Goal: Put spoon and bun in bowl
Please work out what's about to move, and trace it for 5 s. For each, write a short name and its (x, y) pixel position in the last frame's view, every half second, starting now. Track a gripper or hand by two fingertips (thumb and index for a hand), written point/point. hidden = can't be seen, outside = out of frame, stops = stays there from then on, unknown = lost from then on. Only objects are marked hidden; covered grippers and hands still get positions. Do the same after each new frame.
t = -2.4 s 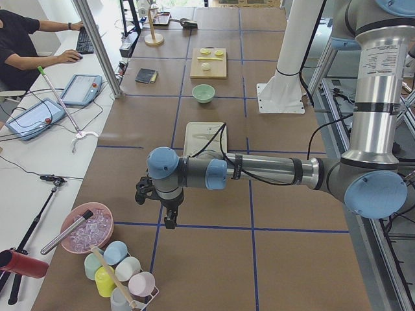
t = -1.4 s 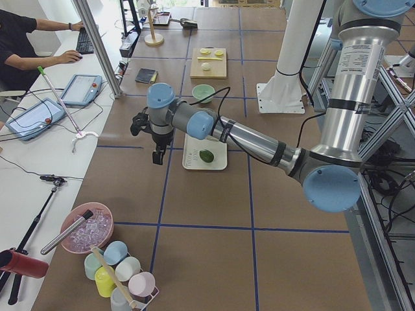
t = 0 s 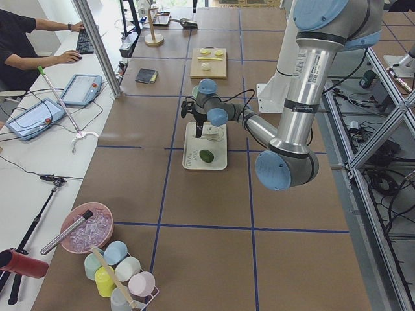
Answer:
white spoon: (204, 136) (204, 136) (204, 136) (204, 135) (203, 131) (200, 125) (192, 113) (187, 106) (187, 106) (189, 103) (192, 97)
left gripper: (198, 138)/(199, 135) (199, 139)/(200, 136) (200, 140)/(201, 137) (201, 139)/(201, 136) (200, 134)/(200, 132) (197, 127)/(198, 125) (190, 116)/(191, 113) (186, 108)/(187, 106) (187, 109)/(187, 107) (188, 106)/(189, 104) (192, 99)/(192, 97)
right gripper: (195, 13)/(195, 11) (194, 15)/(194, 13) (194, 17)/(194, 15) (193, 21)/(193, 19) (194, 30)/(194, 28) (196, 41)/(197, 38) (204, 56)/(204, 53) (208, 66)/(208, 63) (207, 67)/(207, 63) (206, 64)/(206, 61) (203, 57)/(203, 54)
hand on the right: (81, 29)/(86, 27) (81, 31)/(86, 28) (81, 33)/(86, 30) (80, 35)/(86, 31) (80, 35)/(86, 31) (80, 35)/(86, 31) (80, 35)/(86, 31) (80, 35)/(86, 32) (80, 37)/(87, 33) (79, 39)/(87, 35) (78, 43)/(87, 39)

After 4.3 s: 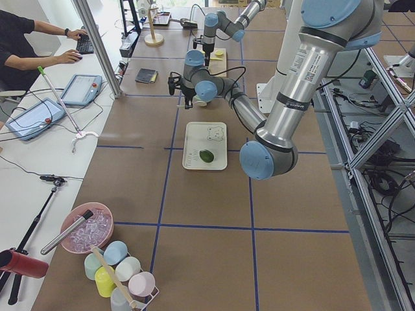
white spoon: (187, 106) (191, 100) (194, 94) (195, 95) (196, 95) (196, 95) (196, 95) (196, 95) (196, 95) (196, 95) hidden
left gripper: (187, 109)/(187, 107) (190, 102)/(191, 100) (193, 95)/(194, 93) (196, 96)/(197, 94) (199, 96)/(199, 94) (195, 98)/(196, 95) (191, 101)/(192, 97) (184, 104)/(185, 102) (176, 108)/(178, 106) (172, 113)/(174, 110) (168, 119)/(169, 116)
right gripper: (207, 67)/(207, 64) (204, 60)/(204, 57) (201, 53)/(201, 51) (199, 55)/(199, 52) (198, 56)/(198, 53) (198, 54)/(198, 52) (199, 55)/(199, 52) (202, 65)/(202, 62) (205, 74)/(205, 72) (205, 80)/(205, 77) (203, 80)/(203, 78)
hand on the left: (75, 54)/(82, 56) (75, 54)/(82, 56) (75, 54)/(82, 56) (74, 54)/(81, 56) (71, 53)/(77, 56) (57, 54)/(63, 56) (46, 55)/(51, 57) (45, 60)/(49, 61) (43, 65)/(47, 65) stops
hand on the right: (80, 38)/(88, 34) (78, 41)/(87, 37) (77, 45)/(86, 41) (75, 44)/(84, 40) (73, 45)/(81, 41) (63, 50)/(69, 47) (55, 54)/(60, 51) (56, 53)/(61, 50) (57, 52)/(61, 49) (60, 47)/(63, 45) (61, 45)/(65, 42)

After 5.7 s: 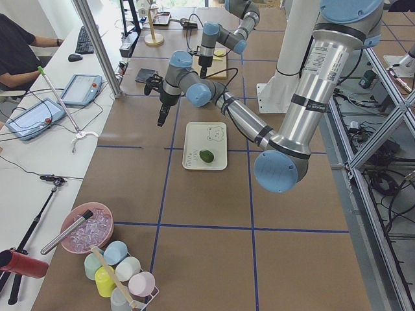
left gripper: (160, 126)/(161, 124) (154, 148)/(156, 145) (149, 170)/(151, 167) (147, 196)/(149, 193) (148, 211)/(150, 207) (151, 220)/(153, 216) (155, 227)/(157, 223) (160, 231)/(162, 227) (164, 235)/(166, 231) stops
right gripper: (202, 79)/(203, 76) (201, 75)/(202, 72) (200, 69)/(200, 66) (197, 36)/(198, 33) outside outside outside outside outside outside outside
hand on the left: (42, 67)/(45, 67) (47, 61)/(51, 60) (51, 56)/(56, 54) (52, 54)/(57, 51) (51, 55)/(56, 52) (50, 56)/(55, 54) (48, 57)/(53, 57) (44, 56)/(49, 58) (41, 55)/(45, 60) (40, 59)/(44, 64) (40, 64)/(45, 69)
hand on the right: (60, 45)/(64, 42) (58, 47)/(62, 45) (56, 50)/(60, 47) (55, 50)/(60, 47) (56, 49)/(61, 46) (58, 48)/(62, 45) (58, 47)/(63, 44) (59, 47)/(63, 43) (59, 47)/(63, 42) (56, 50)/(61, 46) (53, 55)/(57, 51)

